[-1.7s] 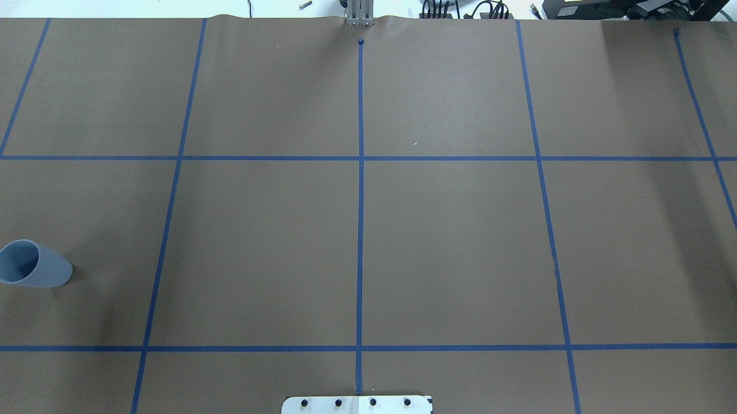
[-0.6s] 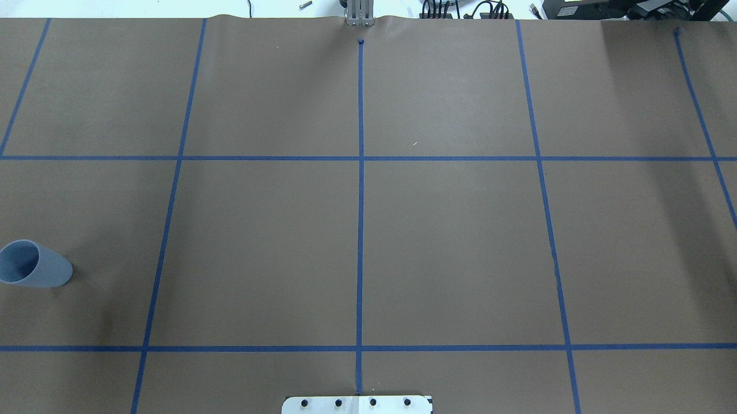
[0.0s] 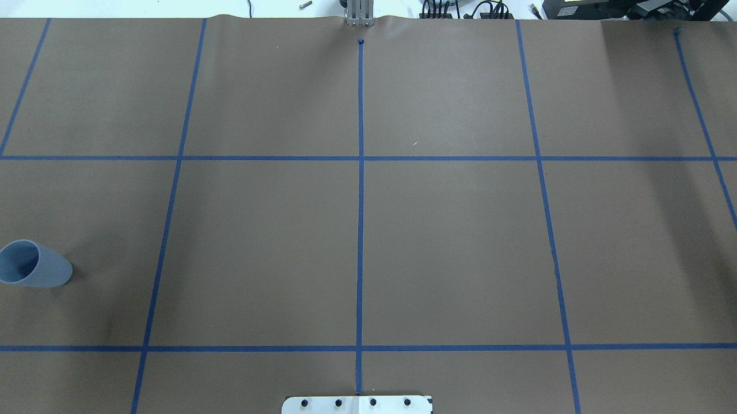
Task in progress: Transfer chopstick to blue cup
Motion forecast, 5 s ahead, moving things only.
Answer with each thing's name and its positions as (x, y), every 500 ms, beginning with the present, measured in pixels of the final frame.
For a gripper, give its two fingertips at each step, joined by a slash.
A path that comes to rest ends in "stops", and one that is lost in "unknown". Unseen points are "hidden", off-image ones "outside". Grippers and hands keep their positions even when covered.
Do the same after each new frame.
blue cup: (36, 265) (36, 265) (36, 265) (36, 265) (36, 265) (36, 264) (43, 258) (80, 221) (204, 162) (284, 151) (332, 154)
robot's left gripper: outside outside outside outside outside/(11, 247) outside/(27, 256) (14, 260)/(18, 260) (52, 225)/(54, 225) (177, 157)/(180, 156) (283, 154)/(285, 153) (317, 160)/(319, 159)

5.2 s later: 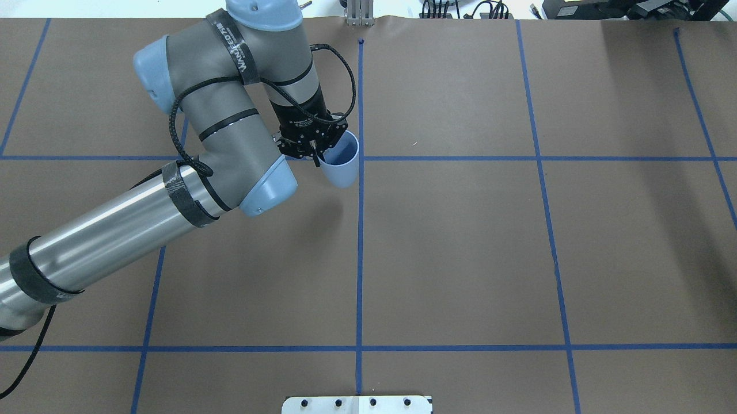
blue cup: (340, 159) (349, 174) (357, 177) stops
robot's left gripper: (321, 165)/(323, 164) (330, 178)/(333, 178) (339, 181)/(341, 180) (342, 179)/(344, 179) (337, 177)/(354, 172) (323, 160)/(367, 147) (300, 148)/(351, 135) (217, 137)/(272, 128) (147, 110)/(207, 105) (133, 103)/(194, 99) (134, 103)/(195, 99)

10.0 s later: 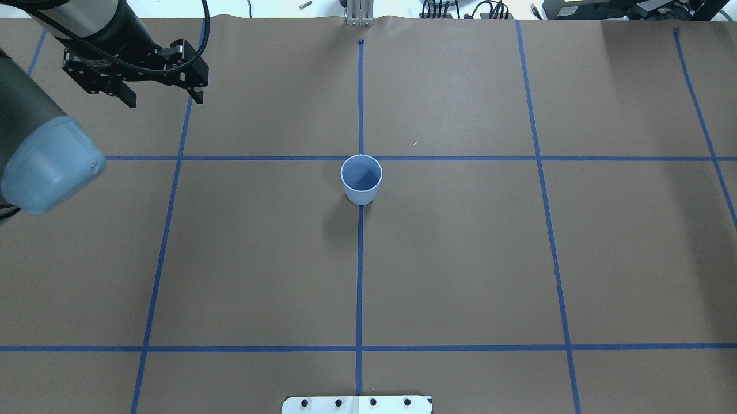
pink chopstick: hidden hidden hidden hidden hidden (540, 45) (469, 89) (379, 160) (357, 168) (358, 173) (359, 176)
robot's left gripper: (137, 101)/(198, 97) (136, 103)/(197, 99) (133, 107)/(193, 103) (129, 111)/(190, 107) (124, 113)/(184, 109) (120, 115)/(179, 111) (100, 117)/(160, 114) (94, 119)/(154, 116) (91, 120)/(150, 117) (87, 120)/(147, 117) (81, 116)/(141, 112)
robot's right gripper: outside outside outside outside (687, 19)/(693, 22) (553, 37)/(559, 40) (431, 120)/(437, 123) (372, 160)/(378, 163) (352, 166)/(357, 168) (355, 171)/(360, 173) (355, 173)/(360, 174)

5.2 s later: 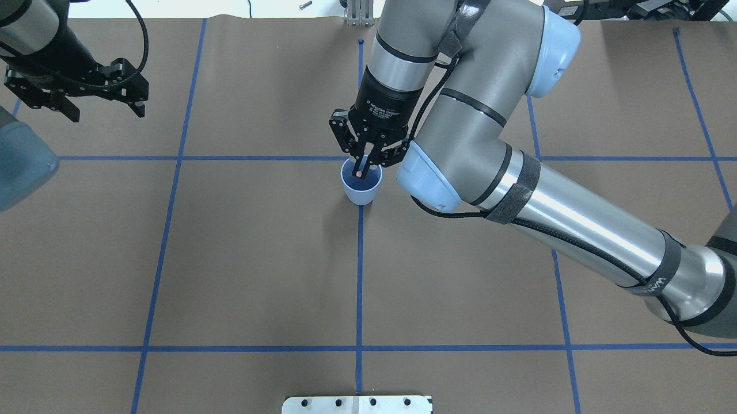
robot's left gripper: (80, 115)/(140, 111) (76, 113)/(137, 109) (59, 99)/(121, 95) outside/(58, 85) outside outside outside outside outside stops
robot's right gripper: (356, 172)/(361, 174) (347, 159)/(367, 166) (371, 96)/(418, 115) (535, 67)/(582, 70) (699, 91)/outside outside outside outside stops

